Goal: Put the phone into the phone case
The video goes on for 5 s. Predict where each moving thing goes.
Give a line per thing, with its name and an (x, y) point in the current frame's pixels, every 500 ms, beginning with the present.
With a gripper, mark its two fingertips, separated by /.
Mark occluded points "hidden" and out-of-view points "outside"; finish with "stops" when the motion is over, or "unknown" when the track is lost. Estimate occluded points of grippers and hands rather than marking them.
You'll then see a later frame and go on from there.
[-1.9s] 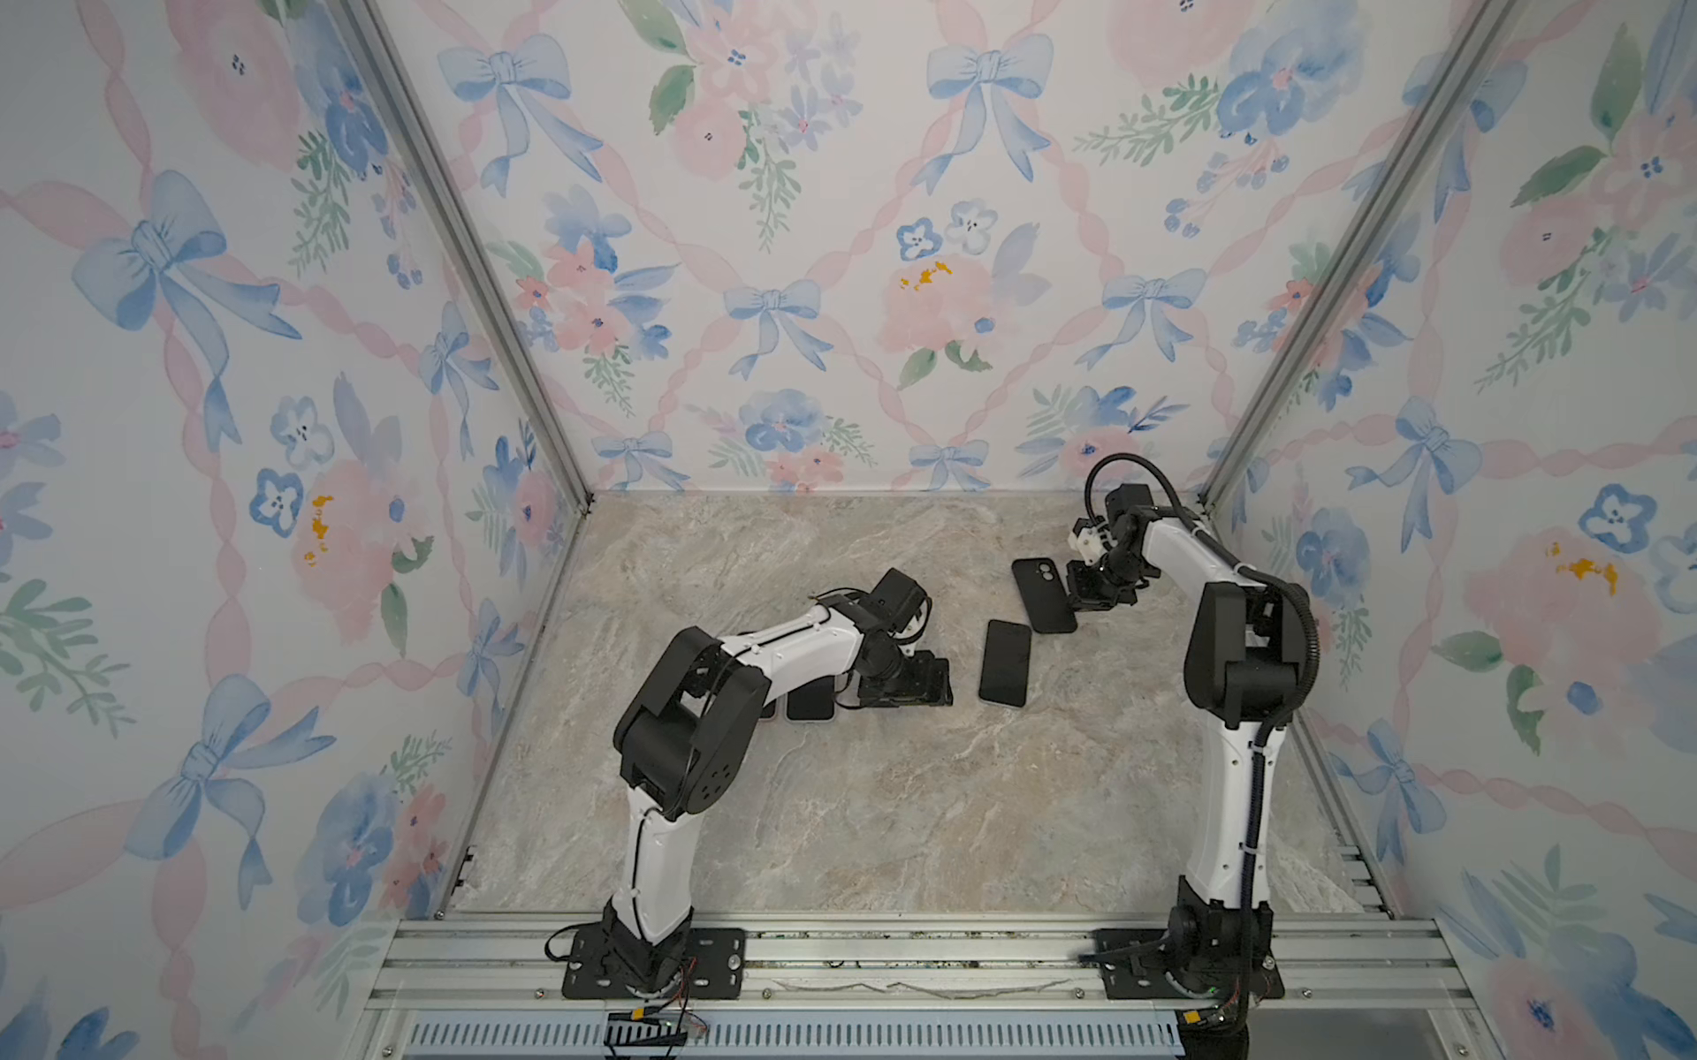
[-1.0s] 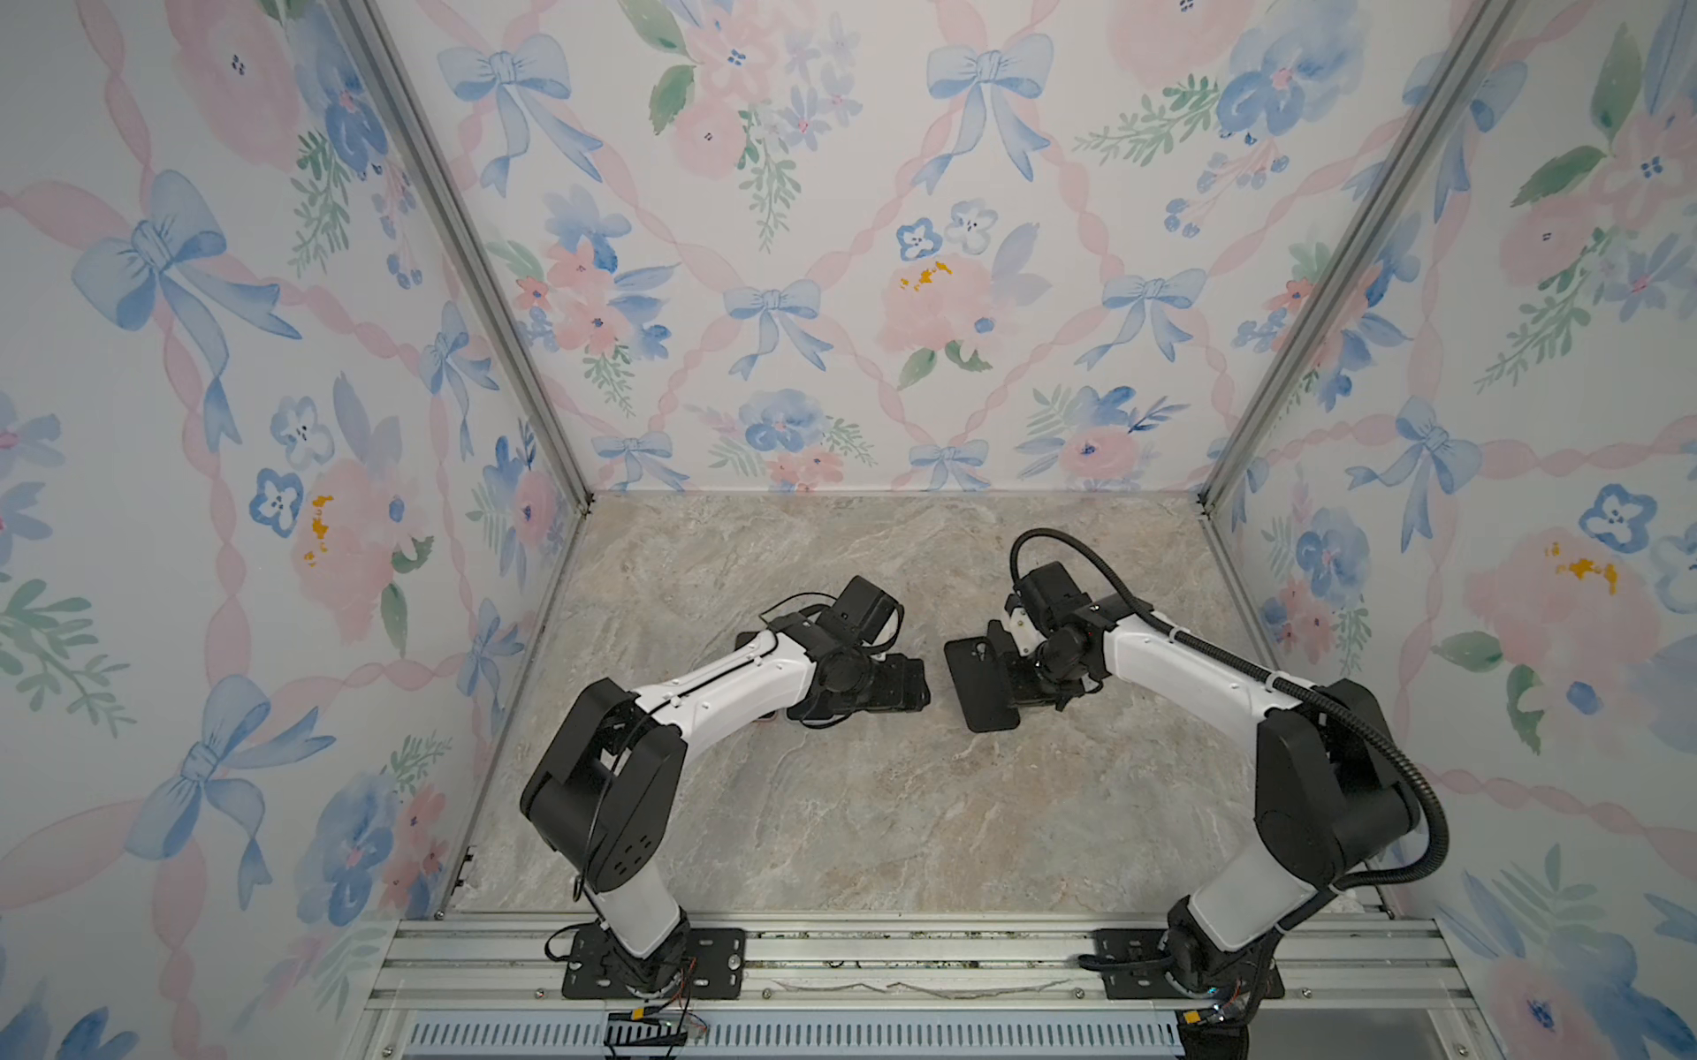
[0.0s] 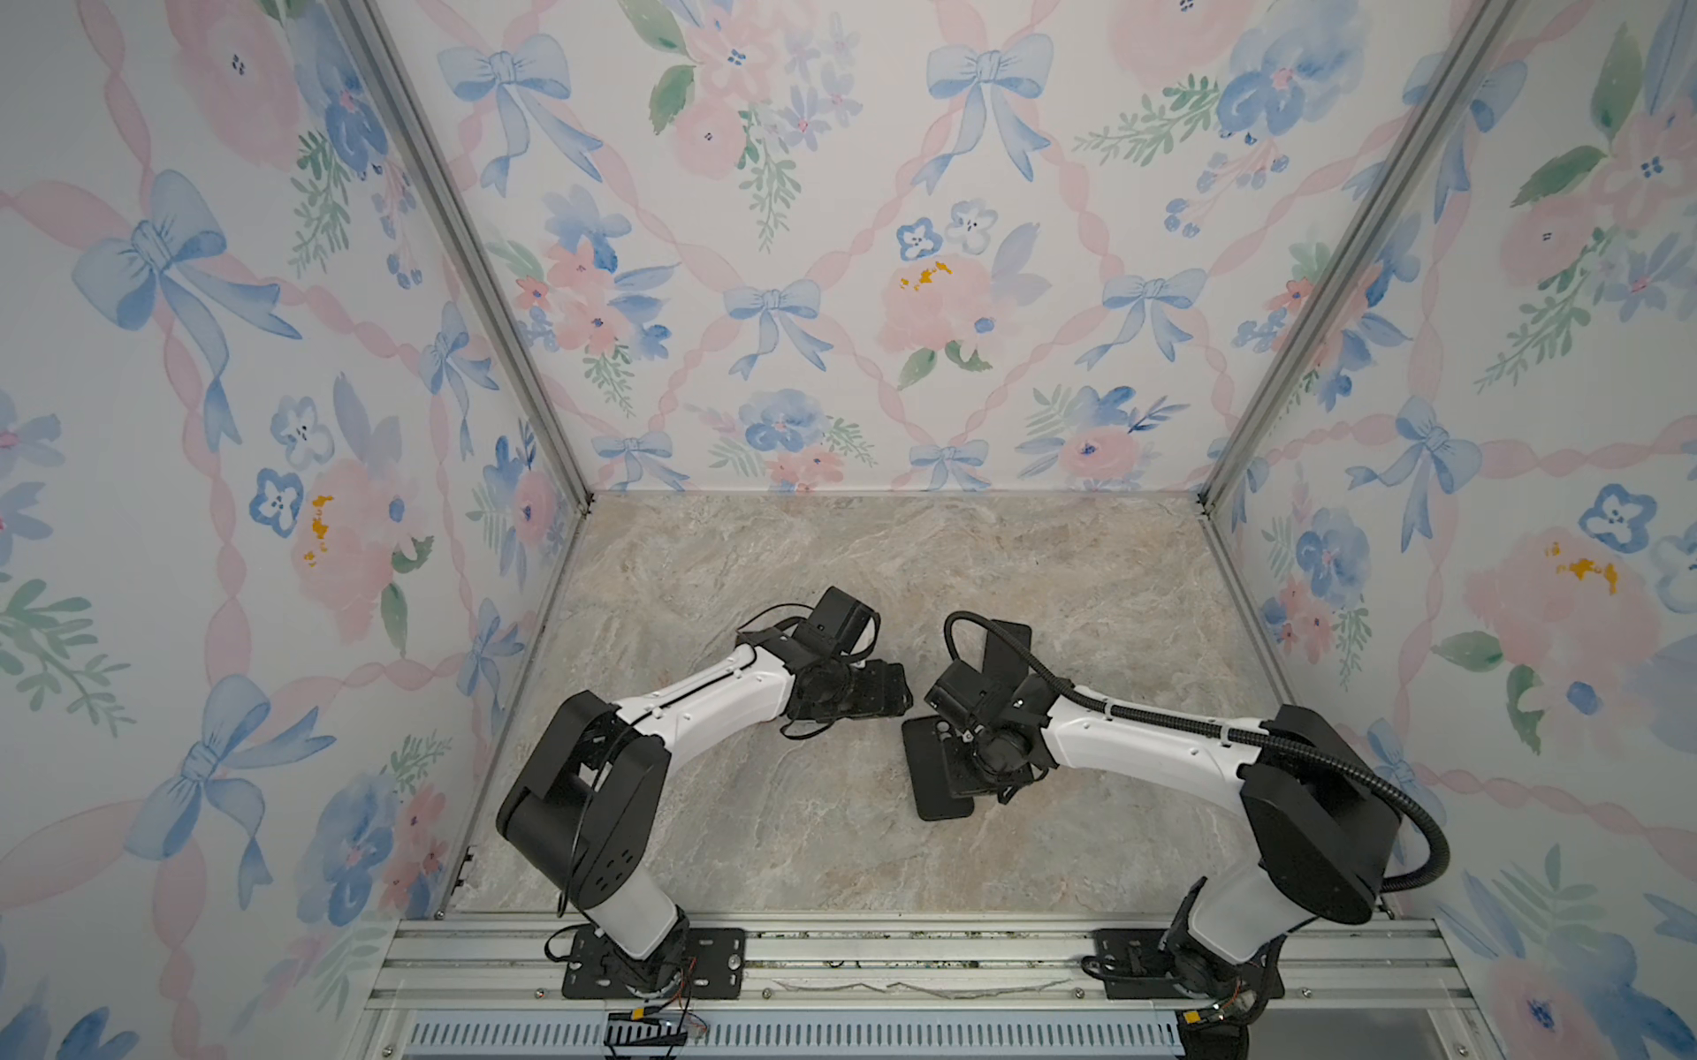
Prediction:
robot's left gripper: (860, 707)/(910, 702) (865, 712)/(914, 708) (891, 684)/(937, 677) (902, 672)/(945, 662) (901, 664)/(941, 652) (901, 657)/(938, 644) (914, 649)/(948, 635) (907, 644)/(940, 628) (925, 638)/(952, 623) (958, 638)/(974, 628) (966, 638)/(975, 632)
robot's right gripper: (966, 781)/(968, 781) (958, 773)/(1001, 767) (978, 684)/(1043, 686) (974, 673)/(1034, 677) (982, 673)/(1030, 677) (978, 668)/(1020, 670) (965, 663)/(1012, 665) (964, 667)/(1012, 666) (968, 667)/(1010, 666) stops

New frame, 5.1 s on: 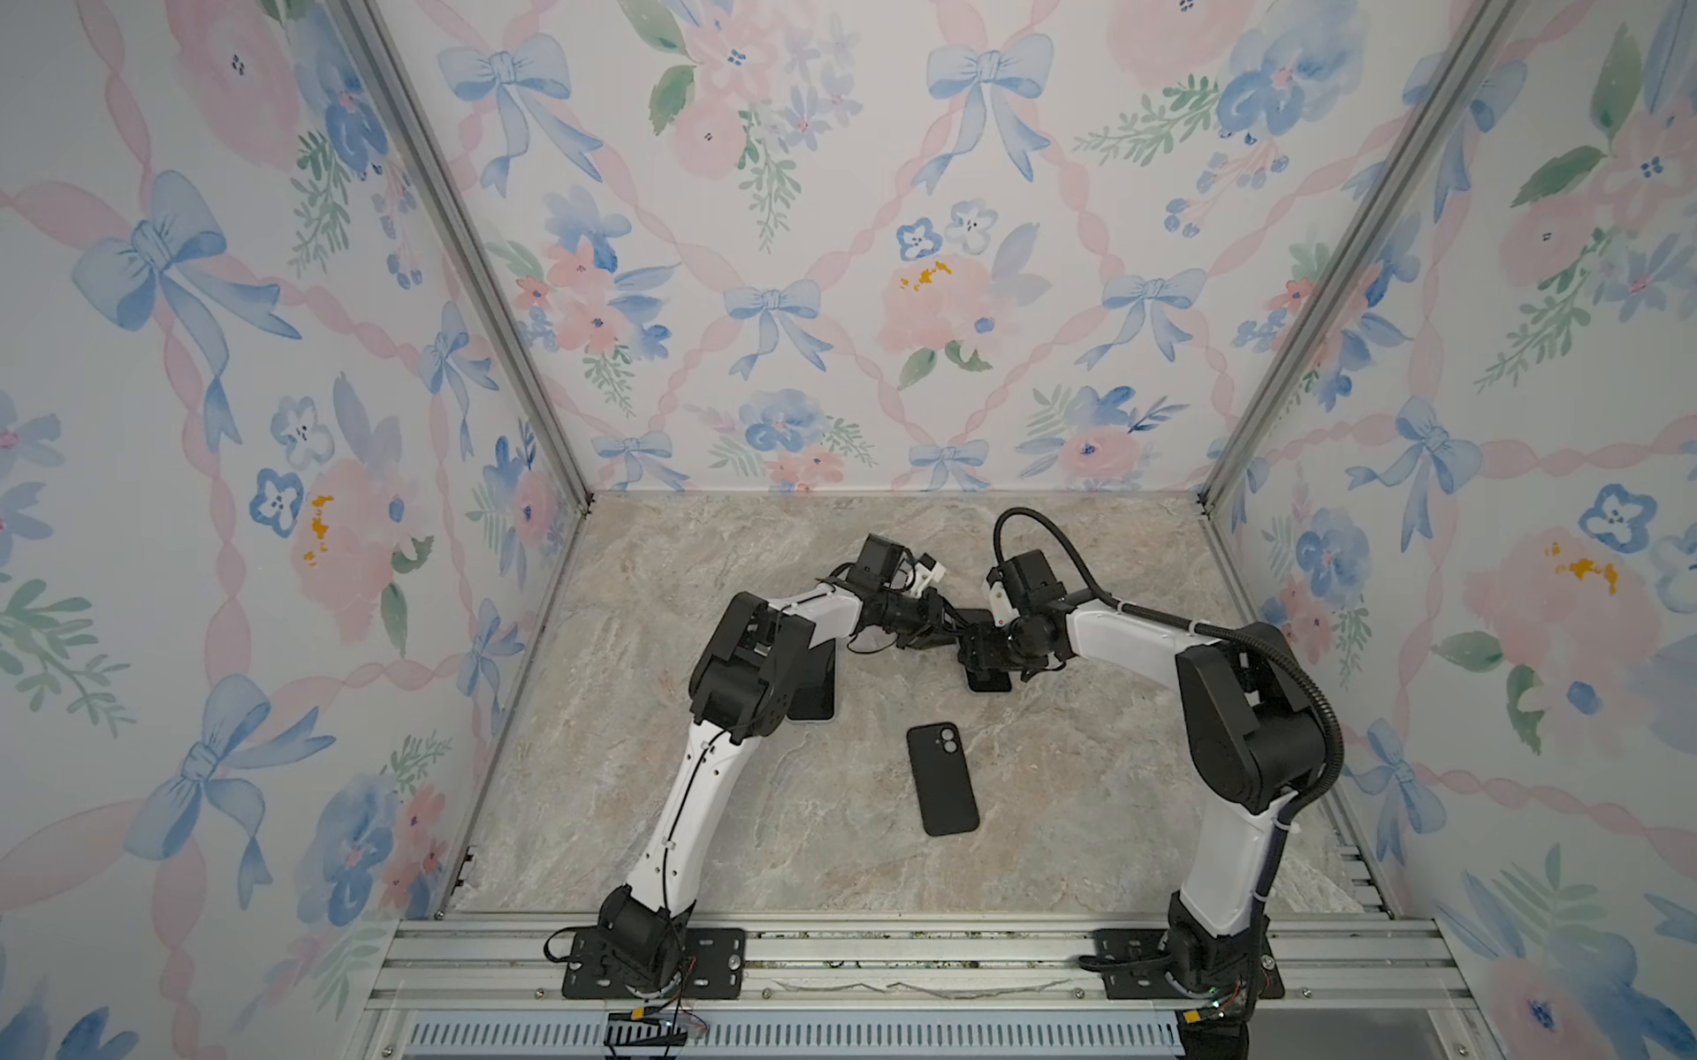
black smartphone: (984, 649) (981, 652) (973, 658) (969, 664) (978, 651) (978, 644) (978, 644) (978, 647) (984, 649) (1008, 673) (1023, 694)
robot's left gripper: (965, 638)/(973, 632) (964, 635)/(969, 632) (954, 645)/(956, 643) (950, 653)/(950, 651) (959, 641)/(960, 639) (961, 635)/(961, 633) (958, 637)/(958, 635) (955, 643)/(958, 635) (941, 651)/(950, 639) (924, 686)/(943, 689) (923, 714)/(943, 726)
robot's right gripper: (961, 659)/(1000, 659) (965, 658)/(1011, 663) (994, 667)/(1022, 702) (1032, 664)/(1041, 704) (1028, 675)/(1031, 700) (1016, 667)/(1016, 684) (1002, 669)/(1001, 679) (1000, 668)/(1000, 672) (1009, 670)/(1009, 673) (1033, 690)/(1035, 693) (1048, 710)/(1050, 713)

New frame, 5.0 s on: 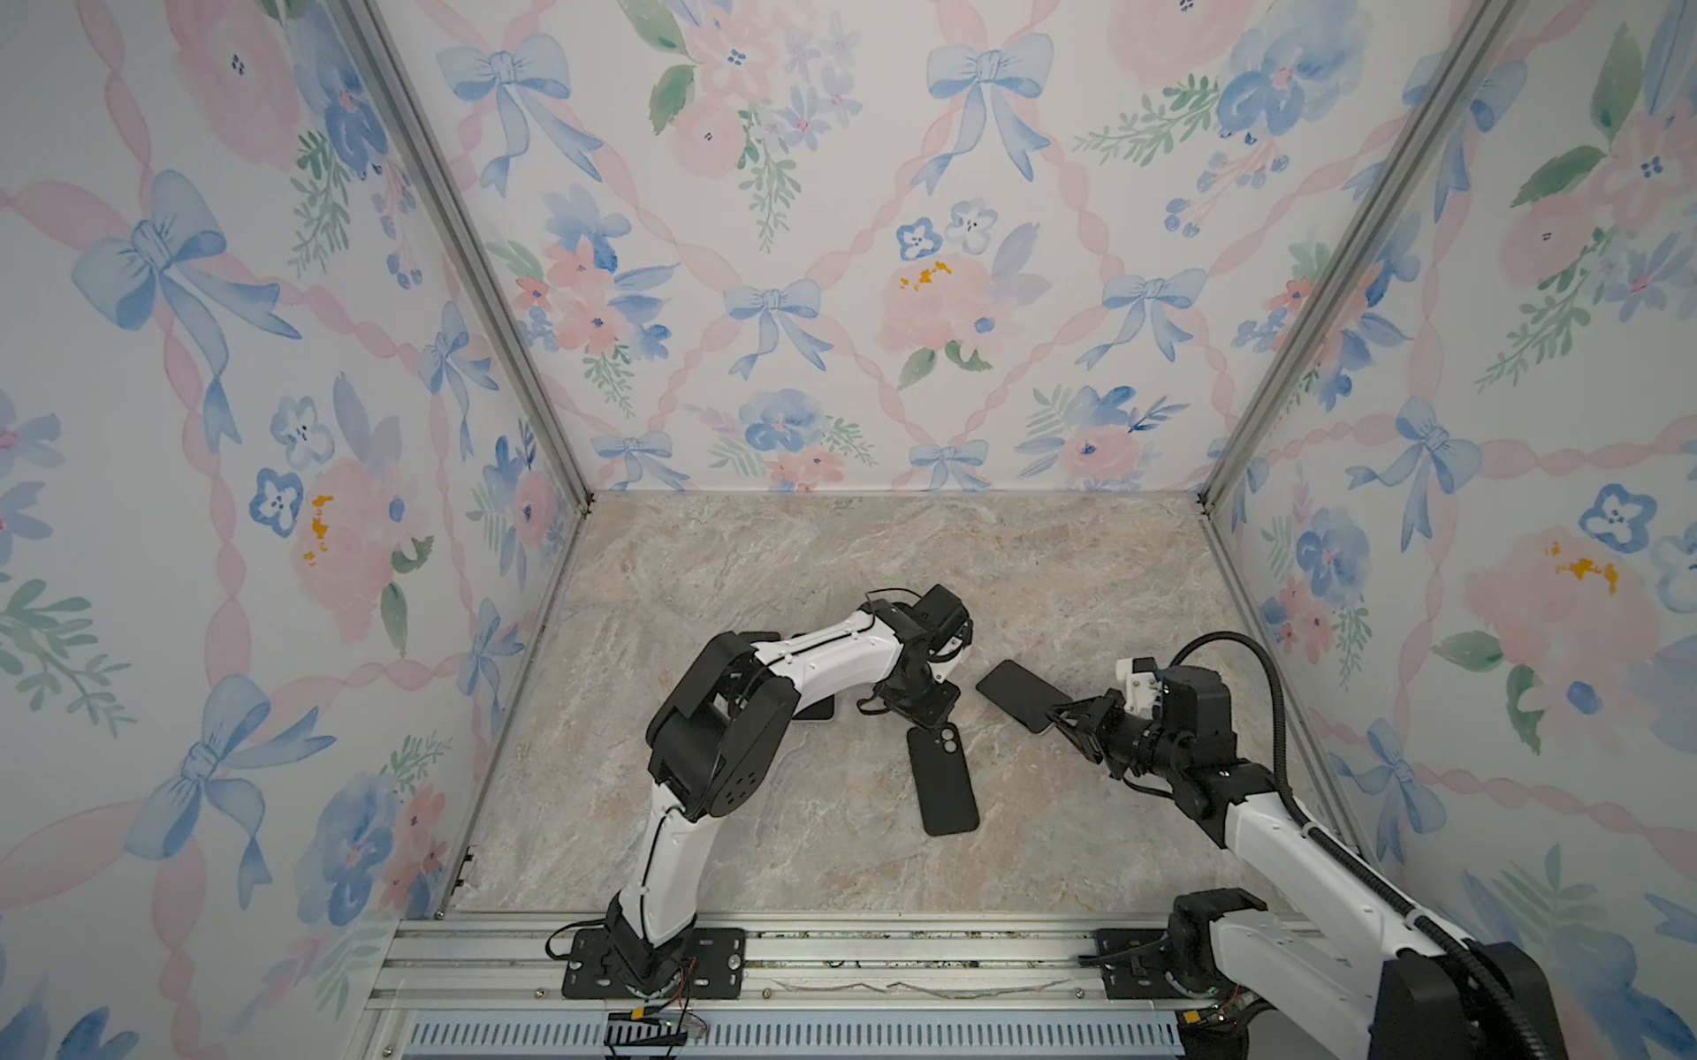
black phone case: (944, 776) (952, 768) (942, 762) (920, 761) stops
black smartphone: (1023, 694) (1018, 693) (999, 711) (963, 741) (937, 746) (925, 749) (918, 750) (910, 751) (907, 754) (912, 766) (920, 766)
robot's left gripper: (923, 714)/(943, 726) (925, 723)/(931, 727) (884, 745)/(888, 747) (855, 752)/(865, 754) (855, 740)/(866, 739) (858, 749)/(874, 744) (862, 751)/(878, 746) (860, 756)/(876, 751) (859, 757)/(873, 753) (863, 766)/(876, 762) (865, 774)/(879, 771)
robot's right gripper: (1048, 710)/(1050, 713) (1048, 706)/(1050, 709) (1036, 709)/(1038, 712) (993, 745)/(995, 747) (969, 741)/(972, 743) (962, 750)/(964, 752) (952, 749)/(954, 752) (945, 750)/(947, 752) (944, 755)/(946, 757) (940, 764)/(954, 774) (947, 744)/(982, 752)

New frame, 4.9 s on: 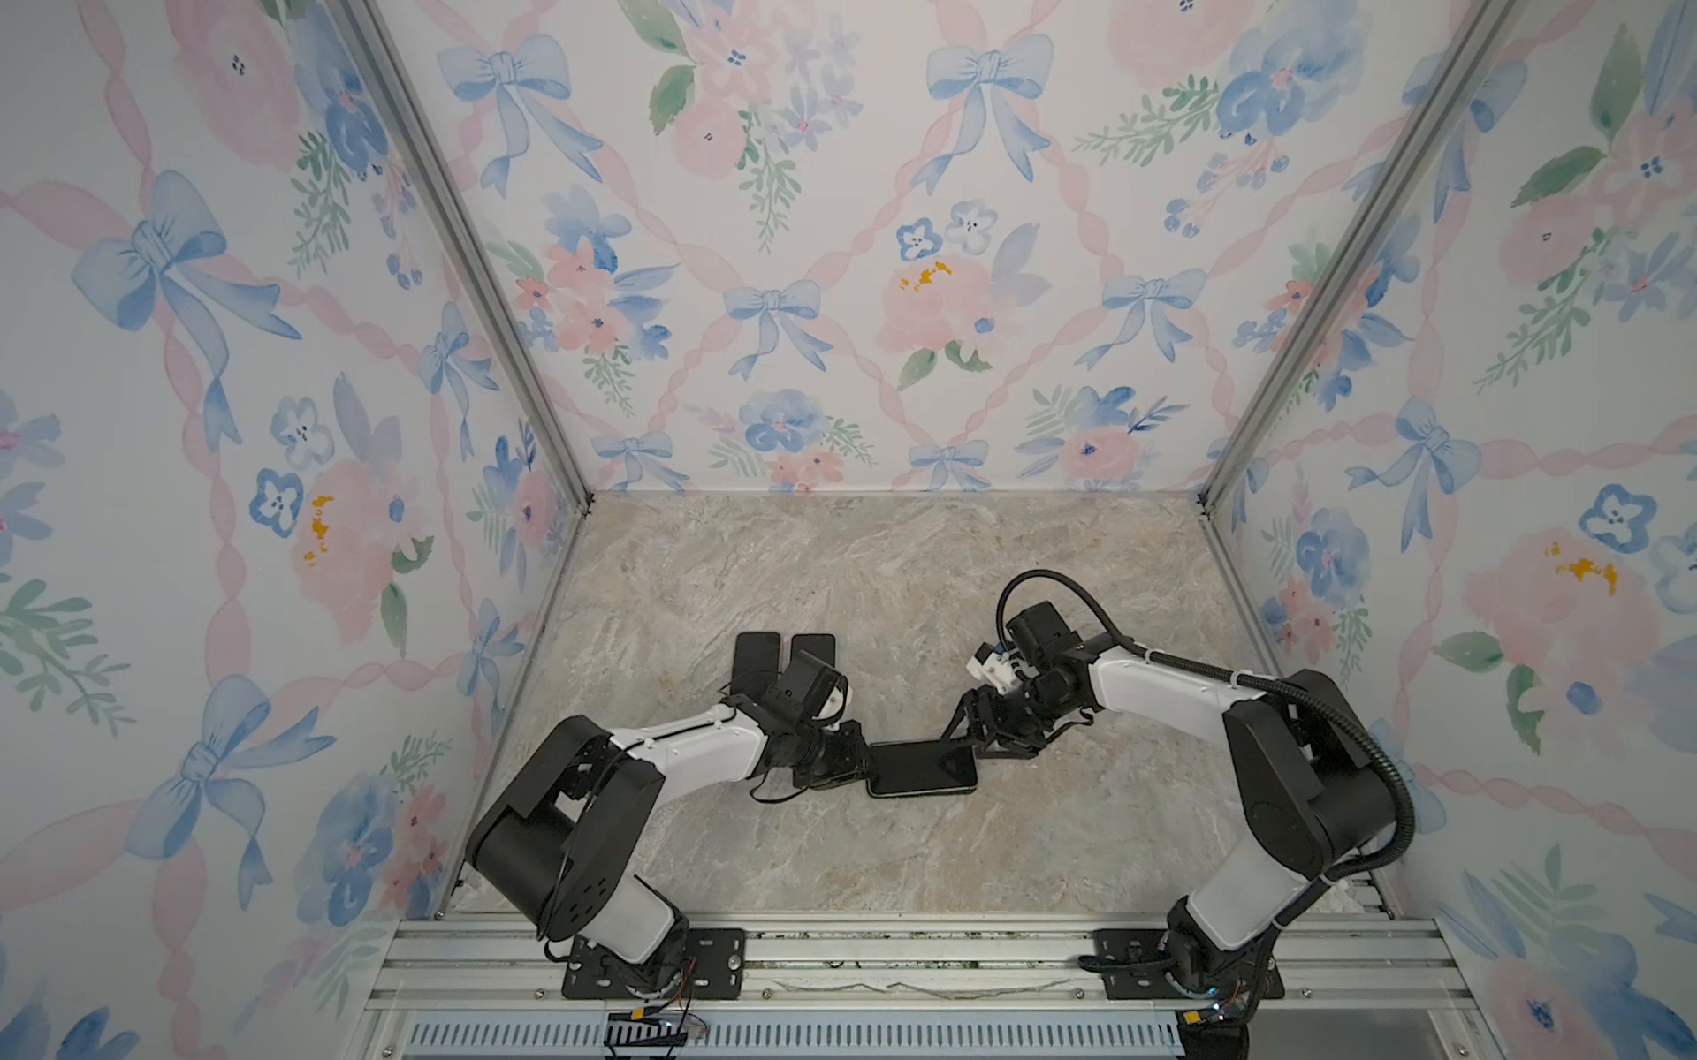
robot's left gripper: (865, 775)/(878, 771) (864, 782)/(878, 779) (859, 790)/(871, 787) (861, 788)/(873, 785) (863, 788)/(876, 786) (864, 789)/(876, 786) (864, 789)/(876, 786) (864, 789)/(876, 786) (864, 788)/(876, 786) (858, 772)/(872, 769) (869, 812)/(888, 807)
robot's right gripper: (943, 744)/(976, 754) (965, 761)/(996, 759) (960, 775)/(982, 772) (960, 780)/(979, 778) (961, 788)/(973, 787) (963, 788)/(971, 788) (963, 789)/(970, 788) (966, 789)/(972, 789) (964, 790)/(973, 787) (942, 772)/(972, 756) (925, 760)/(959, 735)

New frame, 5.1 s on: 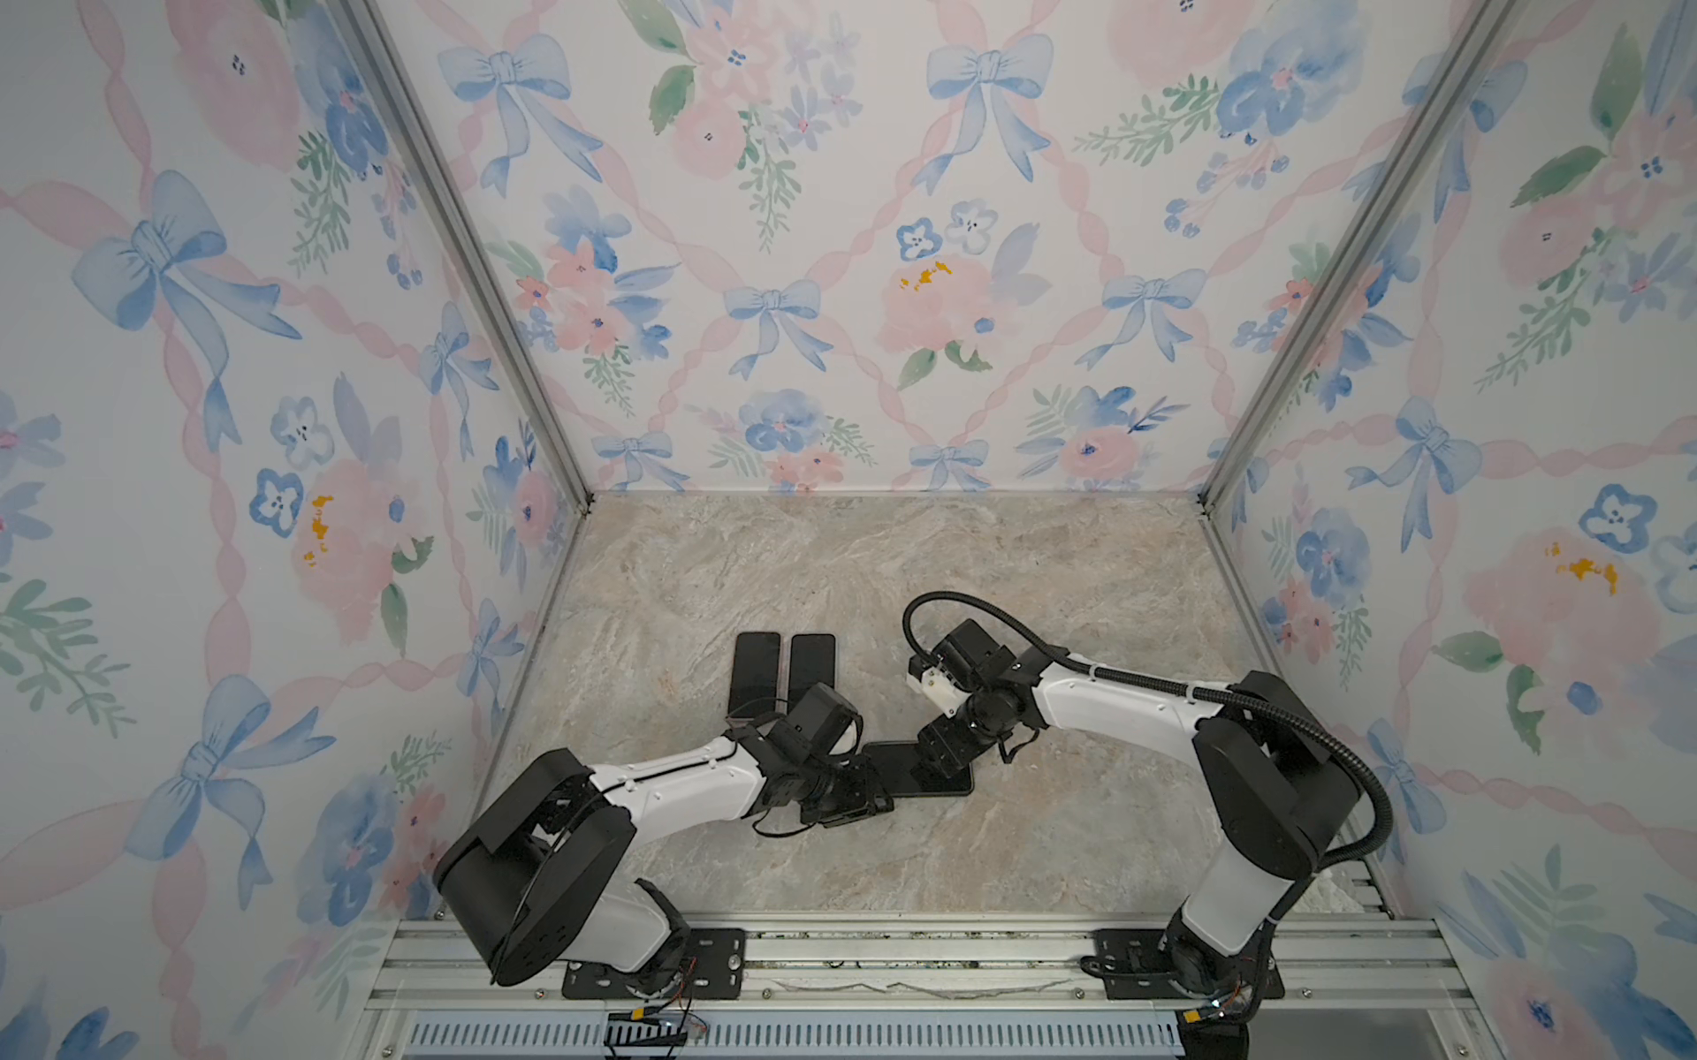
robot's left gripper: (872, 812)/(892, 807) (878, 804)/(895, 799) (876, 782)/(889, 777) (886, 748)/(898, 743) (890, 733)/(902, 728) (889, 765)/(906, 759) (900, 780)/(915, 774) stops
robot's right gripper: (925, 761)/(959, 736) (925, 759)/(953, 740) (925, 773)/(951, 760) (927, 774)/(956, 767) (933, 779)/(963, 777) (952, 772)/(976, 768) (960, 781)/(970, 779) stops

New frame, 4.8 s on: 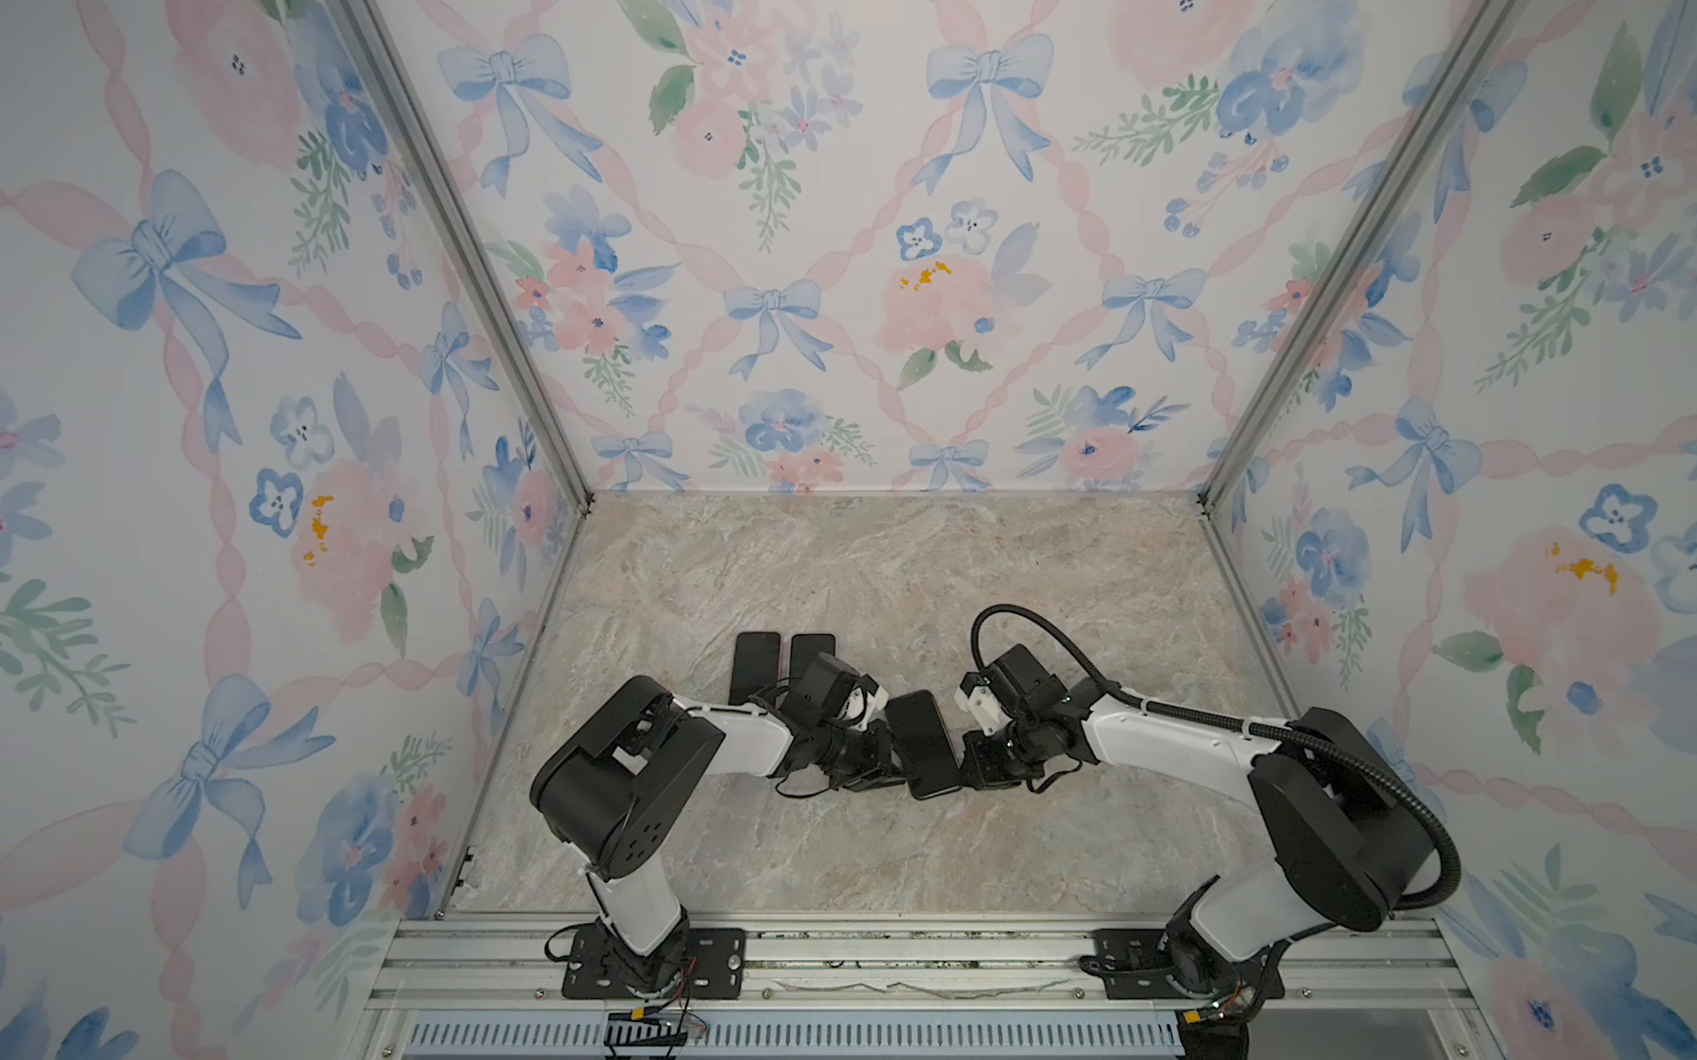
robot's left gripper: (906, 780)/(919, 775) (907, 780)/(919, 775) (906, 780)/(919, 774) (903, 781)/(916, 775) (889, 785)/(908, 777) (896, 787)/(912, 779) (904, 784)/(919, 776) (905, 784)/(919, 777) (871, 781)/(891, 772) (839, 779)/(874, 763) (836, 779)/(873, 761)
robot's right gripper: (958, 784)/(962, 784) (958, 784)/(962, 783) (958, 784)/(961, 783) (953, 780)/(963, 778) (948, 769)/(970, 765) (945, 774)/(964, 771) (944, 776)/(958, 774) (946, 776)/(958, 774) (926, 752)/(976, 743) (900, 757)/(958, 745) (897, 755)/(950, 745)

